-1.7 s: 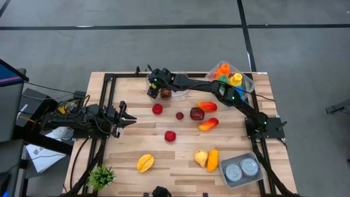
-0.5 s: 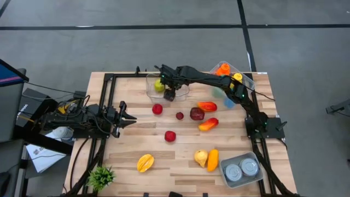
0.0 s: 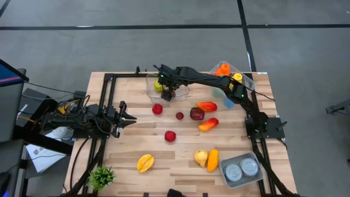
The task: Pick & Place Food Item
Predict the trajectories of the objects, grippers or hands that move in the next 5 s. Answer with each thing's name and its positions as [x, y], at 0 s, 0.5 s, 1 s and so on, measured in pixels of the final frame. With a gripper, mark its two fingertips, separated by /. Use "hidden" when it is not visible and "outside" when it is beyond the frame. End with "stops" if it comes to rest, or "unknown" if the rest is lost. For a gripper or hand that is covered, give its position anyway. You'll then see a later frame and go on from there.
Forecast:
dark red apple: [170, 92] [170, 89] [171, 87] [175, 85] [178, 84] stops
robot's right gripper: [165, 93]/[170, 82] [167, 95]/[172, 85] [175, 85]/[180, 76] [176, 81]/[181, 72] [183, 93]/[187, 81] [191, 121]/[193, 106] [196, 140]/[197, 128] [198, 158]/[199, 146] [198, 163]/[198, 151] [197, 162]/[198, 151] [189, 159]/[189, 148]

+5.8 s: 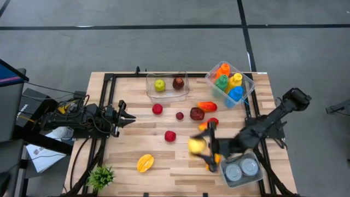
yellow pear: [197, 146] [179, 93] [176, 83] hidden hidden [178, 92] stops
robot's right gripper: [189, 154]/[189, 138] [172, 91]/[180, 84] [171, 80]/[179, 75] [173, 80]/[181, 75] [173, 82]/[181, 78] [174, 84]/[183, 79] [175, 84]/[185, 77] [203, 98]/[211, 88] [214, 121]/[221, 111] [193, 118]/[197, 107] [191, 118]/[195, 108]

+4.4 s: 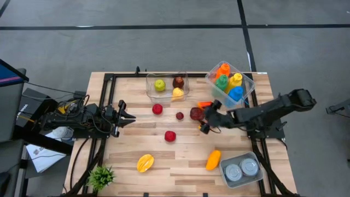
large maroon fruit: [197, 114] [196, 114] [195, 115] [198, 132] [205, 161] [201, 162] [195, 115] [196, 98] [183, 86] [170, 80] hidden
robot's right gripper: [196, 118]/[202, 108] [191, 117]/[195, 108] [192, 118]/[195, 111] [186, 125]/[187, 115] [212, 167]/[205, 154] [207, 169]/[202, 156] [195, 119]/[198, 109] [196, 95]/[201, 91] [180, 85]/[187, 80] [162, 79]/[169, 74] [163, 78]/[170, 75]

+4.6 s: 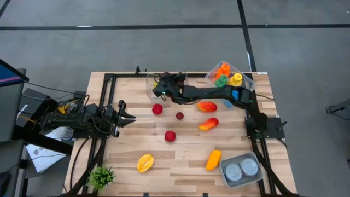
large maroon fruit: [167, 79] hidden hidden hidden [169, 90] stops
robot's right gripper: [161, 78]/[168, 74] [162, 80]/[169, 76] [164, 81]/[172, 78] [163, 81]/[173, 78] [162, 80]/[172, 73] [183, 78]/[194, 68] [212, 95]/[224, 84] [218, 127]/[225, 118] [204, 142]/[209, 131] [171, 148]/[173, 134] [144, 160]/[141, 147]

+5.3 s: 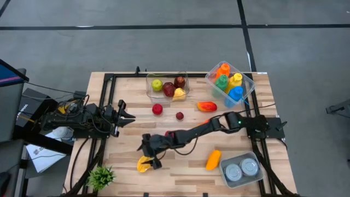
yellow starfruit: [145, 163] [145, 163] [145, 163] [144, 162] [153, 169] [175, 163] [200, 179] [213, 190] [184, 157] [167, 119] [161, 90]
robot's right gripper: [141, 164]/[137, 152] [143, 169]/[138, 158] [143, 167]/[141, 160] [141, 163]/[141, 162] [148, 171]/[147, 171] [177, 165]/[177, 164] [198, 189]/[197, 189] outside [180, 156]/[180, 155] [163, 118]/[163, 117] [159, 82]/[159, 81]

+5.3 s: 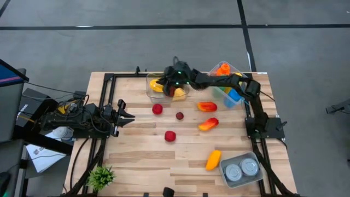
yellow starfruit: [159, 85] [158, 88] [157, 91] [157, 93] [158, 95] stops
robot's right gripper: [156, 81]/[156, 81] [155, 87]/[155, 86] [154, 88]/[154, 88] [154, 89]/[154, 89] [154, 93]/[155, 92] [155, 93]/[155, 92] [154, 97]/[156, 92] [173, 93]/[175, 87] [205, 113]/[206, 106] [208, 157]/[206, 148] [207, 169]/[203, 157]

